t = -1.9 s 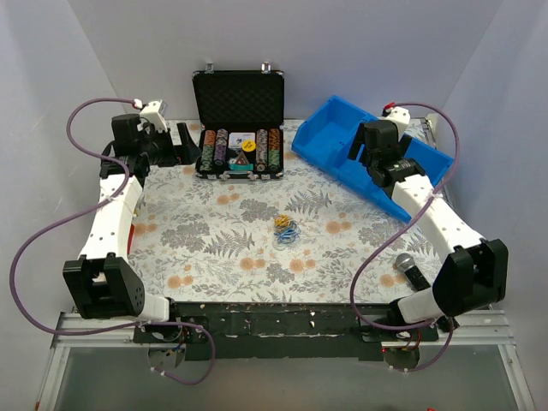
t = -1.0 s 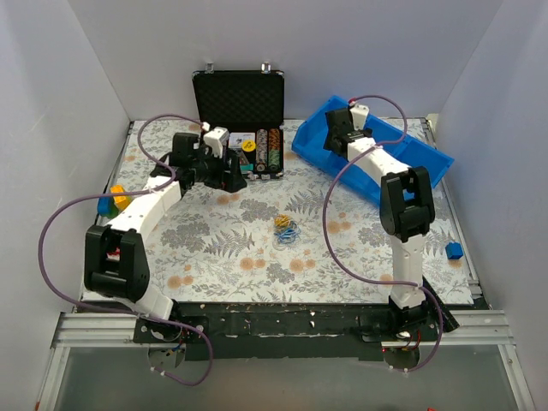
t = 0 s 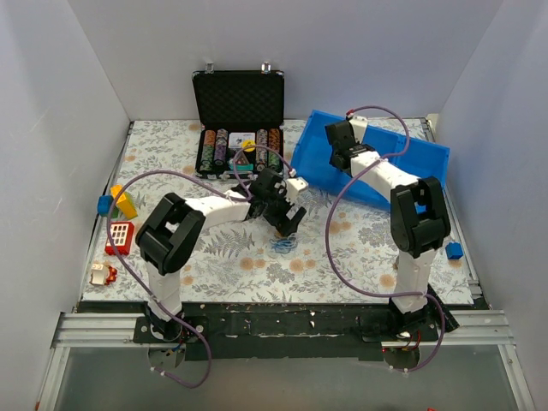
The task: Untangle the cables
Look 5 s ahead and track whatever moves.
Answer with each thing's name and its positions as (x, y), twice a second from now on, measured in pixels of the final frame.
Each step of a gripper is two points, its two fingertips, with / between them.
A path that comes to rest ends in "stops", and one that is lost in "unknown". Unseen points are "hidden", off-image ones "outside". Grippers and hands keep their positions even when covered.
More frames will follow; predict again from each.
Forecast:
blue three-compartment bin: (370, 162) (353, 172) (326, 175) (310, 180) (295, 196) (292, 206) (279, 205) (288, 212) (293, 214) (291, 213) (286, 212)
thin blue cable: (283, 244) (278, 255) (277, 258) (277, 258) (277, 258) (277, 260) (277, 261) (280, 268) stops
thin white cable: (283, 245) (280, 257) (279, 259) (279, 259) (279, 259) (279, 262) (279, 263) (282, 270) stops
yellow cable tangle: (282, 235) (285, 245) (285, 247) (285, 247) (285, 248) (286, 253) (286, 254) (292, 264) (294, 267) stops
robot's left gripper: (279, 214)/(296, 233) (278, 232)/(295, 252) (262, 195)/(284, 218) (236, 158)/(265, 181) (219, 147)/(252, 166) (216, 146)/(249, 165) (215, 157)/(247, 175) (211, 180)/(241, 198) (207, 218)/(231, 238) (202, 210)/(221, 223) (193, 193)/(215, 204)
robot's right gripper: (341, 159)/(348, 161) (328, 169)/(335, 171) (299, 169)/(306, 170) (283, 185)/(290, 185) (262, 195)/(269, 195) (265, 215)/(272, 214) (246, 211)/(253, 210) (259, 219)/(276, 217) (287, 237)/(304, 233) (287, 263)/(300, 254) (291, 269)/(291, 269)

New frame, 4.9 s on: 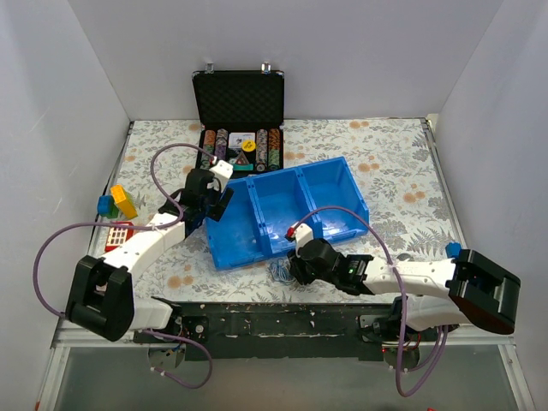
blue three-compartment bin: (286, 212) (286, 212) (284, 212) (283, 212) (274, 211) (269, 211) stops
thin blue cable: (281, 271) (287, 281) (287, 281) (286, 280) (283, 281) (282, 282) (277, 280) (267, 278) (267, 279) (269, 280) (271, 279)
thin white cable: (283, 272) (289, 282) (289, 282) (289, 281) (286, 282) (284, 281) (280, 280) (271, 278) stops
yellow cable tangle: (295, 270) (298, 277) (298, 277) (297, 276) (294, 277) (293, 277) (288, 275) (277, 274) stops
robot's left gripper: (195, 195)/(216, 206) (189, 192)/(214, 204) (197, 214)/(219, 224) (194, 205)/(210, 212) (187, 196)/(202, 201) (183, 191)/(200, 196) (202, 181)/(225, 207) (252, 261)/(252, 290) (260, 263)/(259, 282) (261, 274)/(261, 276) (261, 267)/(260, 284)
robot's right gripper: (290, 270)/(294, 266) (299, 276)/(299, 276) (302, 277)/(303, 276) (298, 275)/(299, 274) (293, 276)/(294, 275) (291, 275)/(294, 272) (291, 273)/(291, 273) (274, 267)/(275, 267) (274, 269)/(274, 268) (275, 268)/(275, 268) (279, 269)/(280, 268)

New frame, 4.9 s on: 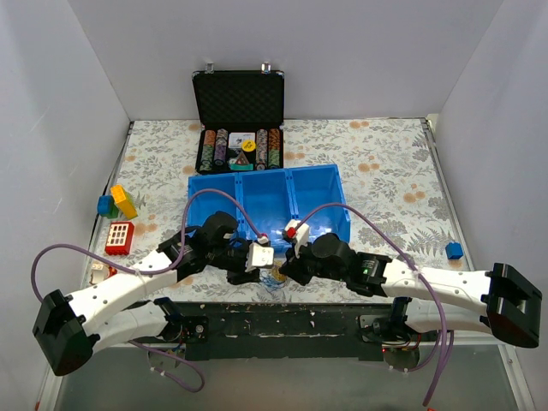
thin blue cable: (271, 279) (271, 278) (271, 277) (273, 274) (266, 270) (270, 263) (276, 257) (278, 261) (277, 245) (261, 179) (243, 111)
thin white cable: (273, 279) (274, 278) (277, 278) (279, 278) (269, 272) (272, 266) (276, 261) (281, 266) (282, 271) (284, 276) (287, 281)
yellow cable tangle: (278, 273) (279, 273) (283, 276) (286, 278) (274, 273) (277, 268) (281, 264) (285, 267) (285, 272) (289, 278) (293, 285)
robot's left gripper: (262, 268)/(261, 281) (259, 269)/(258, 285) (261, 273)/(261, 275) (269, 258)/(269, 260) (268, 258)/(268, 260) (269, 255)/(269, 257) (274, 247)/(274, 249) (278, 249)/(278, 251) (284, 209)/(284, 212) (276, 158)/(277, 160) (225, 63)/(228, 66)
robot's right gripper: (279, 269)/(280, 269) (279, 267)/(280, 267) (279, 266)/(279, 266) (293, 282)/(298, 276) (295, 266)/(305, 255) (279, 261)/(289, 247) (272, 260)/(281, 246) (271, 252)/(279, 242) (268, 262)/(276, 252) (277, 273)/(284, 264) (279, 277)/(288, 265)

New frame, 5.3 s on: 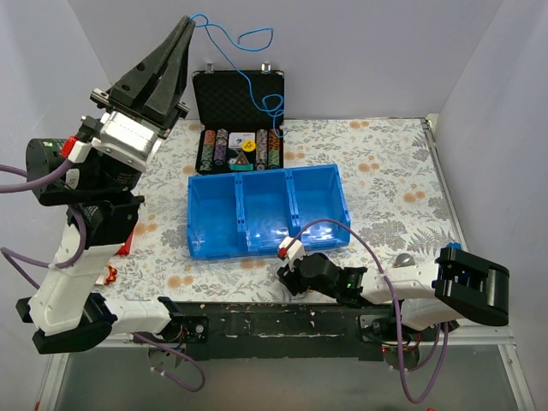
thin blue cable: (249, 67) (240, 125) (219, 155) (219, 167) (210, 145) (214, 171) (210, 216) (210, 224) stops
robot's left gripper: (188, 17)/(193, 19) (217, 113)/(219, 114) (199, 153)/(201, 154) (198, 166)/(200, 167) (180, 136)/(182, 136) (200, 165)/(202, 166) (213, 193)/(215, 195) (207, 184)/(231, 205) (254, 223)/(261, 250) (266, 253)/(267, 270) (269, 267)/(269, 270)

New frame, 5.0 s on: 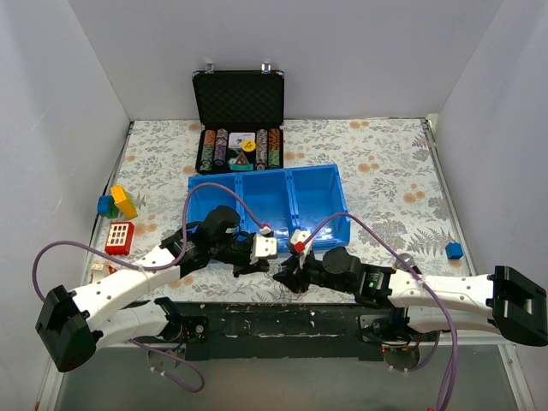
thin white cable: (280, 278) (281, 268) (285, 251) (279, 230) (280, 240) (282, 218) (277, 187) (185, 110) (235, 156) (271, 158) (269, 188)
yellow cable tangle: (292, 287) (290, 290) (284, 284) (277, 247) (277, 268) (272, 254) (273, 271) (279, 276) (279, 278) (290, 281) (296, 283)
robot's left gripper: (269, 267)/(269, 271) (272, 249)/(272, 251) (277, 222)/(277, 224) (274, 202)/(274, 204) (274, 208)/(274, 211) (276, 189)/(276, 192) (273, 127)/(275, 130) (160, 20)/(165, 23) (209, 65)/(212, 67) (250, 99)/(252, 101) (276, 128)/(278, 130)
robot's right gripper: (273, 276)/(277, 266) (273, 277)/(278, 267) (283, 285)/(290, 274) (285, 279)/(296, 263) (276, 256)/(291, 236) (266, 254)/(270, 248) (266, 275)/(272, 265) (275, 286)/(281, 274) (280, 285)/(283, 278) (291, 288)/(293, 283) (294, 289)/(297, 285)

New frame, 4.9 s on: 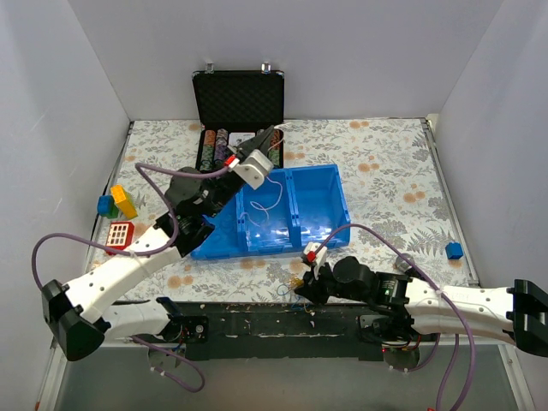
thin white cable: (268, 188) (275, 188) (270, 220) stops
yellow cable tangle: (295, 283) (298, 283) (299, 281) (297, 274) (294, 270) (291, 268) (289, 267) (297, 266) (284, 271) (280, 261) (280, 274)
robot's left gripper: (273, 126)/(275, 128) (269, 141)/(270, 142) (269, 175)/(273, 181) (264, 170)/(281, 201) (280, 232)/(281, 259) (278, 263)/(276, 272) (281, 252)/(281, 254) (285, 235)/(285, 237) (281, 244)/(281, 246) (285, 237)/(285, 239) (296, 198)/(296, 201)
robot's right gripper: (294, 289)/(297, 285) (296, 289)/(298, 284) (296, 288)/(299, 283) (293, 284)/(298, 276) (287, 276)/(292, 268) (285, 276)/(290, 268) (283, 274)/(287, 267) (291, 282)/(301, 266) (286, 257)/(301, 236) (271, 251)/(280, 237) (277, 271)/(281, 266)

